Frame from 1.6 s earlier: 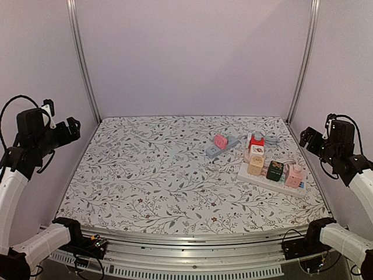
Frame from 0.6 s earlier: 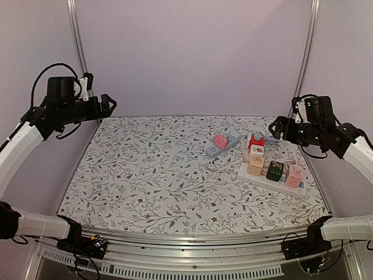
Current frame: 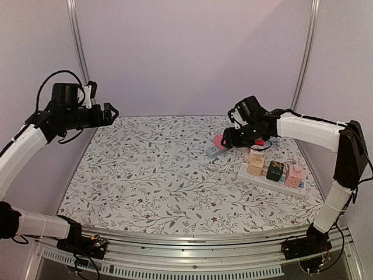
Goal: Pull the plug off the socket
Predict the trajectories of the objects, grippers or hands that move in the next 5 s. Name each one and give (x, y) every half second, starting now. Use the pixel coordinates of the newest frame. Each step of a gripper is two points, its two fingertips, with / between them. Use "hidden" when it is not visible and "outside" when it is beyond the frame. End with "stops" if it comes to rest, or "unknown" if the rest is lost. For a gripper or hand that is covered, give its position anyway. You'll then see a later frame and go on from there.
robot's right gripper: (222, 143)/(234, 143) (218, 145)/(229, 144) (217, 140)/(226, 139) (214, 143)/(222, 141) (215, 145)/(225, 142) (210, 151)/(223, 145) (215, 150)/(227, 144) (217, 145)/(232, 138) (229, 137)/(244, 133) (218, 145)/(233, 138) (221, 153)/(235, 145)

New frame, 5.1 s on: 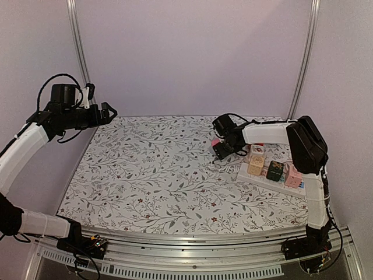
blue-grey power strip: (224, 144) (224, 144) (224, 143) (224, 143) (224, 143) (224, 143) (224, 143) (224, 143) (224, 143) (220, 145) (214, 149)
pink plug: (219, 143) (218, 142) (219, 140) (219, 139) (219, 141) (218, 142) (218, 143) (218, 143) (218, 143) (214, 145) (208, 149)
robot's right gripper: (220, 153)/(235, 144) (221, 152)/(235, 144) (220, 145)/(233, 139) (217, 136)/(227, 133) (215, 138)/(225, 134) (213, 142)/(225, 137) (216, 141)/(233, 137) (218, 128)/(233, 127) (219, 134)/(230, 132) (219, 134)/(226, 132) (211, 139)/(218, 137)

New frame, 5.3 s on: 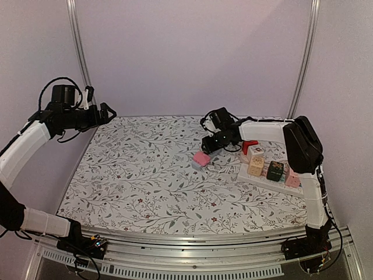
blue-grey power strip: (207, 158) (197, 179) (191, 194) stops
pink plug: (202, 159) (193, 181) (186, 199) (185, 201) (185, 201) (186, 201) (187, 201) stops
red cube socket: (250, 146) hidden hidden (238, 160) hidden (238, 160) stops
white cube socket: (255, 153) hidden hidden hidden hidden hidden hidden hidden hidden (253, 163) (253, 163)
robot's left gripper: (98, 121)/(116, 114) (99, 123)/(116, 116) (107, 125)/(125, 120) (132, 158)/(150, 155) (165, 197)/(180, 193) (174, 201)/(186, 196) (178, 202)/(188, 196) (179, 199)/(189, 193) (180, 197)/(190, 191) (175, 200)/(187, 193) (178, 204)/(190, 197)
robot's right gripper: (202, 148)/(210, 145) (192, 169)/(200, 164) (183, 189)/(192, 182) (189, 188)/(208, 177) (208, 183)/(229, 176) (214, 178)/(234, 173) (214, 180)/(234, 175) (211, 183)/(229, 177) (199, 193)/(211, 185) (196, 195)/(209, 186) (196, 195)/(210, 186)

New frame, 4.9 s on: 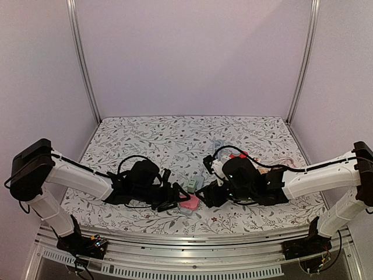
pink plug: (189, 202) (191, 202) (192, 202) (192, 202) (192, 202) (192, 202) (192, 200) (193, 197) (193, 196) (187, 193) (182, 190)
robot's left gripper: (178, 205)/(190, 198) (183, 201)/(194, 194) (183, 198)/(194, 192) (182, 195)/(193, 189) (181, 203)/(192, 196) (184, 205)/(195, 198) (185, 204)/(196, 196) (186, 200)/(197, 193) (188, 198)/(198, 190) (180, 197)/(195, 188) (154, 195)/(171, 190)
robot's right gripper: (196, 195)/(210, 186) (197, 196)/(211, 188) (198, 196)/(211, 188) (200, 198)/(214, 190) (200, 198)/(214, 190) (200, 197)/(214, 189) (200, 197)/(214, 190) (197, 200)/(209, 191) (189, 207)/(199, 196) (188, 198)/(191, 195) (185, 195)/(188, 193)

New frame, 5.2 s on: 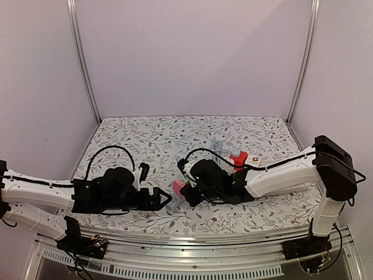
robot's left gripper: (153, 199)/(171, 198) (158, 201)/(174, 205) (163, 199)/(176, 204) (166, 201)/(176, 205) (168, 203)/(176, 208) (169, 205)/(177, 210) (170, 205)/(178, 210) (171, 207)/(178, 212) stops
robot's right gripper: (181, 193)/(184, 191) (180, 192)/(184, 190) (180, 192)/(184, 190) (180, 192)/(183, 190) (180, 193)/(184, 191) (182, 195)/(185, 193) (184, 194)/(187, 193) (183, 197)/(186, 195) (183, 199)/(186, 198) (184, 196)/(187, 195) (183, 201)/(187, 199)

